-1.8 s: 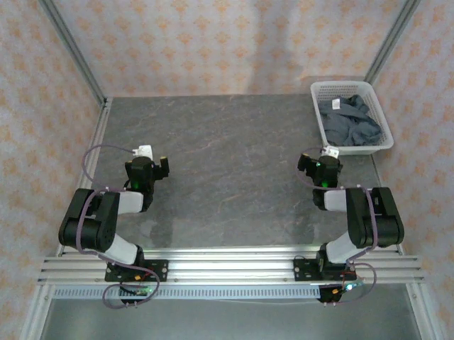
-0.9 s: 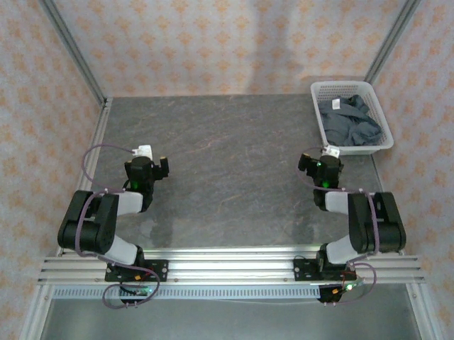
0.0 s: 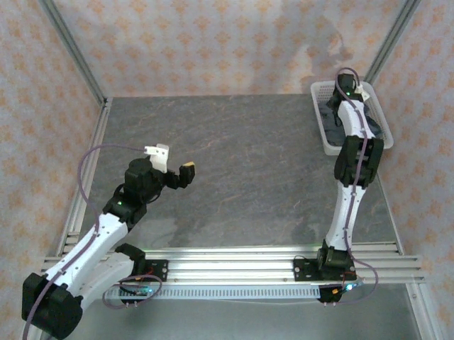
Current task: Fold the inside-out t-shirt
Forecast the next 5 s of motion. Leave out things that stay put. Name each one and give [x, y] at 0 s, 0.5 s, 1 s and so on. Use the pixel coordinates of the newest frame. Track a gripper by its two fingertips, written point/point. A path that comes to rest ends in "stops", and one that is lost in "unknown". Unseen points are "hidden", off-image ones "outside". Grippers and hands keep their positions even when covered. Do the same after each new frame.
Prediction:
gray t-shirt: [349, 123] [349, 123] [321, 74] [278, 114] [236, 153] [219, 169] [217, 154] [221, 144] [227, 151] stops
robot's left gripper: [167, 157]/[192, 163] [169, 159]/[193, 164] [167, 148]/[192, 150] [158, 141]/[182, 139] [171, 181]/[191, 178] [187, 181]/[195, 178] [184, 140]/[184, 140] [155, 107]/[155, 107] [177, 69]/[186, 67] [179, 95]/[200, 93] [231, 193]/[243, 204]
robot's right gripper: [338, 106]/[355, 121] [343, 115]/[343, 115] [334, 47]/[334, 47] [231, 102]/[243, 105] [258, 172]/[275, 173] [242, 176]/[251, 178] [258, 145]/[258, 145] [297, 118]/[297, 118] [266, 32]/[275, 34] [272, 91]/[291, 98] [286, 175]/[305, 185]

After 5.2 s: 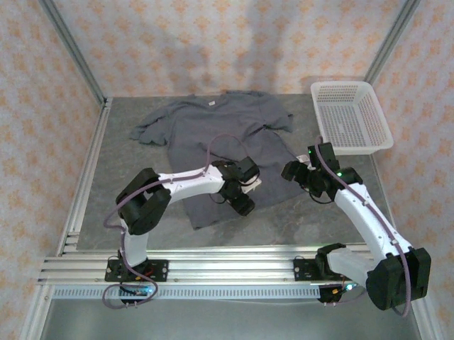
robot's left gripper: [235, 198]/[246, 210] [239, 199]/[249, 212] [239, 203]/[243, 208] [238, 201]/[245, 209] [240, 197]/[248, 206] [240, 199]/[249, 211] [244, 205]/[244, 205] [246, 198]/[246, 198] stops
robot's right gripper: [287, 173]/[306, 184] [289, 170]/[308, 181] [289, 170]/[308, 181] [290, 169]/[309, 180] [290, 169]/[309, 180] [290, 170]/[309, 180] [290, 170]/[309, 180] [271, 195]/[288, 205] [261, 184]/[269, 198] [265, 187]/[272, 199] [266, 189]/[269, 196]

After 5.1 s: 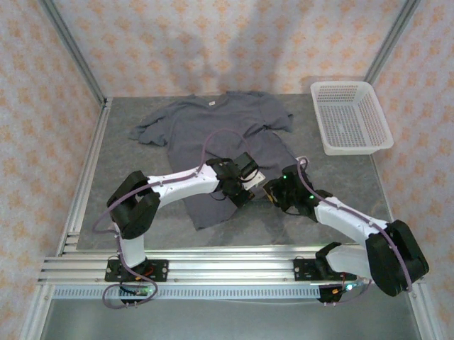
robot's left gripper: [246, 199]/[246, 199] [243, 198]/[246, 202] [243, 198]/[249, 204] [246, 200]/[250, 205] [247, 204]/[247, 204] [247, 190]/[247, 190] [248, 192]/[248, 192] [238, 181]/[255, 199] [232, 168]/[232, 169] [240, 173]/[240, 173] [240, 166]/[240, 166]
robot's right gripper: [265, 188]/[268, 193] [268, 189]/[268, 189] [269, 192]/[277, 197] [270, 193]/[279, 198] [273, 193]/[282, 198] [262, 197]/[275, 195] [264, 185]/[271, 182] [262, 170]/[262, 170] [261, 175]/[271, 173] [240, 191]/[240, 191] [252, 147]/[252, 147]

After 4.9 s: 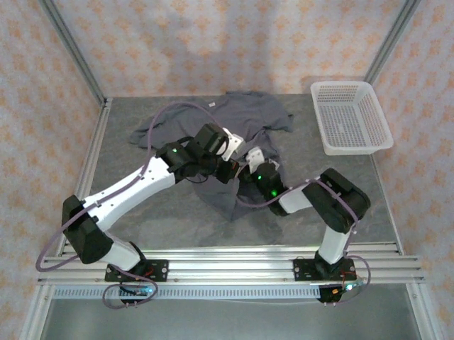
gray t-shirt: [223, 144] [230, 155] [231, 154] [228, 169] [240, 174] [242, 182] [240, 187] [240, 191] [242, 186] [247, 170] [256, 150]
robot's left gripper: [237, 169]/[237, 169] [251, 137]/[251, 137] [259, 138]/[259, 138] [280, 134]/[280, 134] [258, 128]/[258, 128] [254, 133]/[254, 133] [255, 136]/[255, 136] [191, 121]/[191, 121] [184, 172]/[187, 171] [213, 132]/[233, 134] [235, 166]/[253, 172]
robot's right gripper: [247, 157]/[247, 157] [228, 177]/[228, 177] [235, 155]/[235, 155] [225, 146]/[225, 146] [231, 161]/[231, 161] [231, 174]/[245, 174] [238, 183]/[239, 183] [242, 188]/[242, 188] [243, 151]/[243, 151] [255, 125]/[255, 125] [277, 97]/[277, 97]

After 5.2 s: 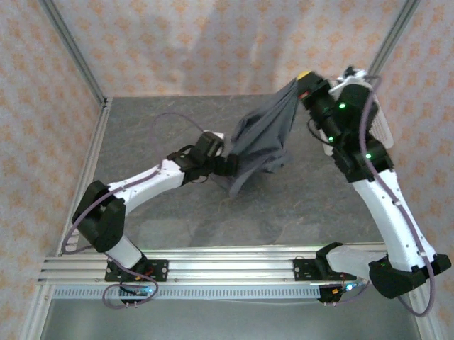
gray t-shirt: [260, 142] [259, 170] [259, 187] [260, 189] [259, 181] [253, 159] [257, 154] [262, 181] [260, 197] [261, 198] [257, 196]
robot's left gripper: [213, 160]/[233, 163] [189, 147]/[213, 146] [203, 144]/[226, 143] [230, 178]/[248, 183] [239, 193]/[239, 193] [207, 110]/[207, 110] [204, 94]/[204, 94] [174, 132]/[174, 132] [187, 152]/[199, 150] [218, 182]/[239, 181] [217, 189]/[217, 189]
robot's right gripper: [302, 75]/[302, 75] [294, 59]/[294, 59] [235, 190]/[243, 193] [268, 155]/[284, 159] [270, 168]/[270, 168] [283, 107]/[283, 107] [304, 81]/[304, 81] [249, 89]/[249, 89] [232, 125]/[242, 128] [249, 170]/[265, 173] [249, 170]/[249, 170]

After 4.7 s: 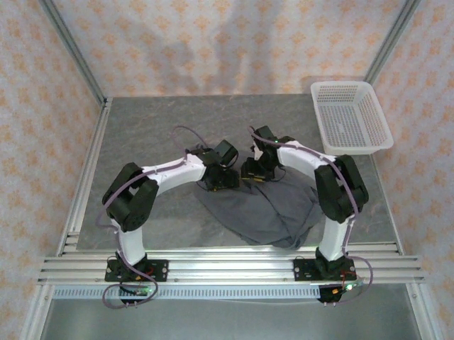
gray t-shirt: [261, 198] [254, 194] [248, 191] [243, 188] [241, 182] [238, 183] [229, 183] [224, 180] [227, 178] [227, 180] [228, 182]
robot's left gripper: [219, 186]/[234, 184] [204, 192]/[204, 192] [199, 161]/[214, 159] [208, 148]/[230, 153] [232, 138]/[233, 138] [222, 152]/[222, 152] [210, 152]/[211, 152] [184, 156]/[197, 153] [175, 157]/[193, 161] [208, 158]/[218, 162] [216, 143]/[216, 143]
robot's right gripper: [244, 177]/[255, 179] [254, 151]/[254, 151] [242, 141]/[242, 141] [238, 134]/[238, 134] [270, 126]/[272, 128] [241, 149]/[255, 150] [225, 153]/[225, 153] [221, 148]/[221, 148] [227, 144]/[227, 144] [226, 144]/[226, 144] [245, 148]/[245, 148]

